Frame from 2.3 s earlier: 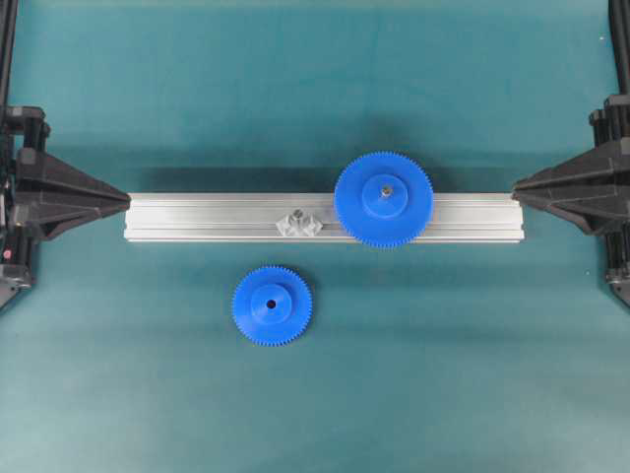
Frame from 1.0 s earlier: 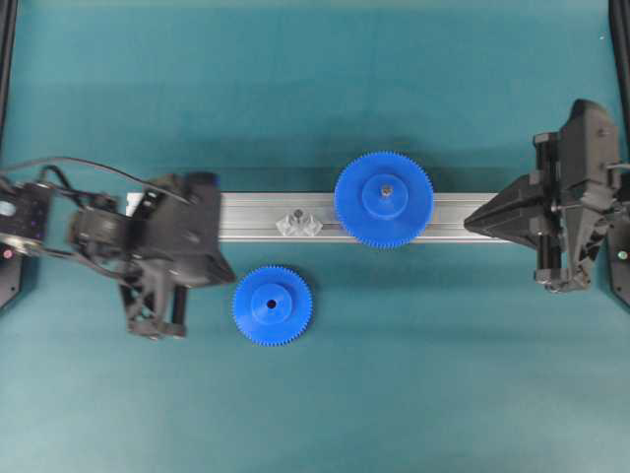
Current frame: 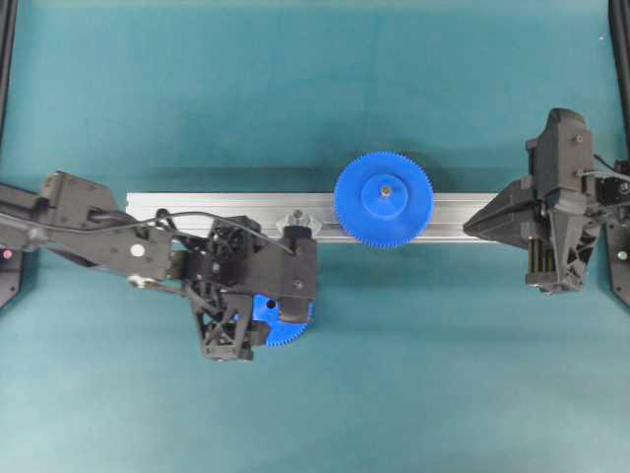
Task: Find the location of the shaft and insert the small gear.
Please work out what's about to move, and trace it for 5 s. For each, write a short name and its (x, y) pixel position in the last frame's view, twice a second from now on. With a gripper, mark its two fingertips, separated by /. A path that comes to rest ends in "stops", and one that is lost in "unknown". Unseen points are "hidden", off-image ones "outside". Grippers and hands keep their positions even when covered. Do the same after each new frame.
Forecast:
small blue gear: (272, 305) (272, 305) (272, 305) (272, 305) (272, 305) (272, 305) (274, 304) (292, 238) (301, 230) (306, 225) (306, 219)
left gripper: (270, 276)/(266, 333) (273, 273)/(269, 332) (273, 272)/(269, 330) (273, 276)/(269, 334) (275, 277)/(271, 335) (276, 278)/(273, 333) (277, 286)/(274, 324) (291, 218)/(290, 256) (302, 210)/(301, 248) (308, 205)/(307, 243) (308, 198)/(307, 236)
right gripper: (464, 226)/(464, 231) (464, 226)/(464, 231) (464, 226)/(464, 231) (464, 226)/(464, 231) (464, 226)/(464, 231) (464, 226)/(464, 231) (470, 226)/(470, 231) (476, 225)/(476, 230) (484, 222)/(484, 227) (490, 220)/(490, 225) (491, 220)/(491, 225)

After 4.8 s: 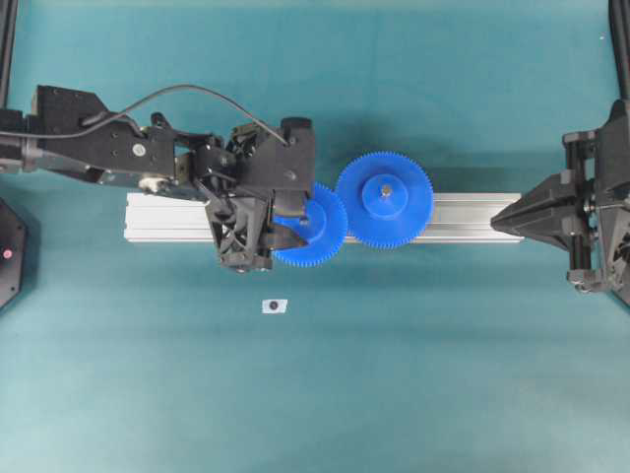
small blue gear: (306, 225) (301, 213) (291, 210) (286, 217) (293, 218) (307, 223) (308, 219) (300, 216) stops
left gripper: (308, 204)/(307, 242) (304, 192)/(302, 231) (293, 190)/(291, 228) (287, 197)/(285, 236) (293, 199)/(291, 237) (309, 203)/(307, 242) (312, 200)/(311, 239) (304, 196)/(302, 235) stops

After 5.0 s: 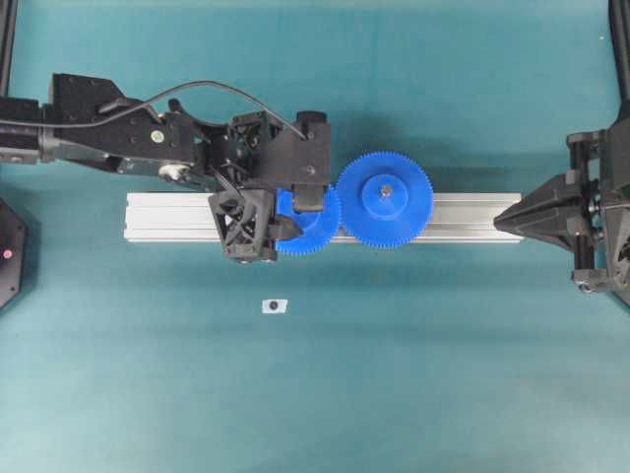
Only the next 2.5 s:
left gripper: (303, 194)/(301, 233) (286, 184)/(282, 234) (271, 176)/(267, 228) (262, 175)/(260, 222) (281, 190)/(278, 231) (301, 204)/(298, 246)

